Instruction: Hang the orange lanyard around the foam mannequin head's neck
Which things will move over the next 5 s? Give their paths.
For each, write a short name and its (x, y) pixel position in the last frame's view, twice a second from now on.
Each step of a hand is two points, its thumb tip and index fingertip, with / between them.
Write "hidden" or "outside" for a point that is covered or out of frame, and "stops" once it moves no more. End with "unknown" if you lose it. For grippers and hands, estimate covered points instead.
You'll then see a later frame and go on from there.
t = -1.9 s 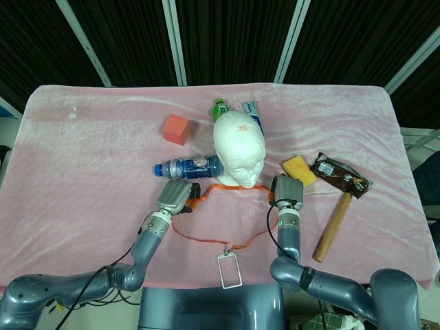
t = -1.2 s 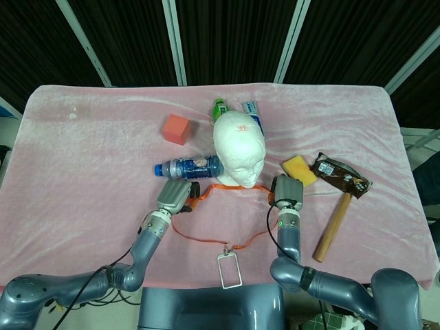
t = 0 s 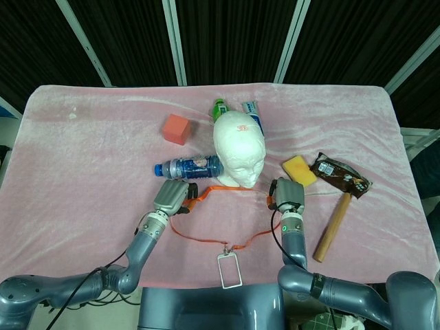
orange lanyard with badge holder: (227, 228) (227, 229) (228, 231) (229, 229) (231, 219) (235, 204) (239, 188) (239, 176) (239, 164) (239, 154) (240, 148)
left robot hand: (195, 200)/(195, 197) (191, 202)/(192, 200) (192, 207)/(193, 204) (193, 202)/(194, 199) (202, 191)/(203, 188) (207, 181)/(208, 177) (205, 168)/(206, 164) (202, 152)/(203, 148) (201, 140)/(202, 136) (199, 134)/(200, 130) (197, 125)/(197, 121)
right robot hand: (269, 197)/(270, 195) (273, 200)/(274, 197) (277, 201)/(278, 198) (278, 194)/(280, 191) (277, 180)/(278, 177) (274, 166)/(276, 163) (272, 154)/(274, 151) (272, 141)/(274, 138) (270, 128)/(272, 124) (274, 117)/(276, 113) (280, 109)/(281, 106)

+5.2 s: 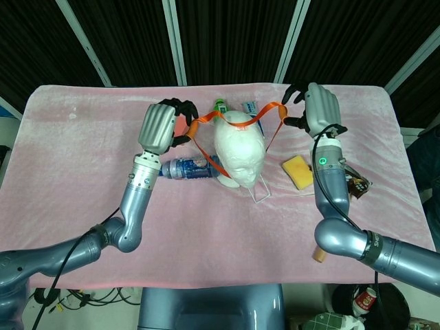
orange lanyard with badge holder: (240, 146) (235, 146) (231, 150) (230, 151) (230, 157) (230, 164) stops
green plastic bottle: (221, 128) (221, 128) (221, 128) (221, 128) (220, 128) (214, 128) (202, 128) stops
left robot hand: (196, 122)/(197, 118) (190, 119)/(191, 115) (195, 130)/(196, 126) (198, 131)/(199, 128) (199, 141)/(202, 125) (199, 151)/(204, 117) (198, 150)/(202, 114) (193, 155)/(199, 120) (168, 169)/(176, 135) (142, 188)/(149, 153) (130, 201)/(139, 166)
right robot hand: (282, 107)/(283, 103) (274, 107)/(276, 103) (266, 113)/(268, 111) (261, 115)/(263, 112) (260, 124)/(263, 110) (267, 133)/(272, 101) (281, 126)/(292, 92) (312, 127)/(321, 88) (334, 171)/(327, 151) (331, 197)/(322, 183) (311, 213)/(302, 201)

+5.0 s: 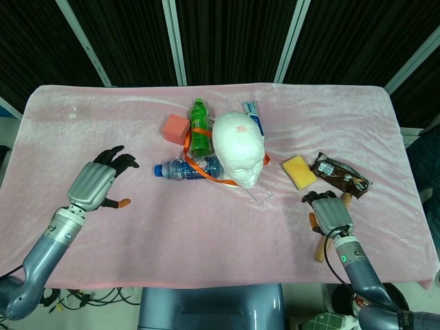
orange lanyard with badge holder: (226, 164) (226, 164) (226, 164) (226, 164) (226, 165) (225, 167) (225, 171) (225, 178) (227, 185) stops
left robot hand: (130, 201)/(139, 166) (113, 211)/(118, 176) (111, 215)/(116, 180) (111, 215)/(115, 180) (110, 215)/(115, 180) (109, 216)/(114, 181) (109, 217)/(113, 181) (110, 217)/(114, 181) (112, 218)/(116, 183) (112, 219)/(117, 184) (102, 226)/(106, 190)
right robot hand: (311, 213)/(302, 201) (288, 213)/(278, 196) (274, 213)/(264, 195) (266, 217)/(255, 200) (260, 222)/(249, 206) (256, 230)/(244, 214) (253, 241)/(240, 225) (252, 256)/(238, 240) (257, 268)/(242, 252) (261, 270)/(245, 240) (299, 248)/(290, 207)

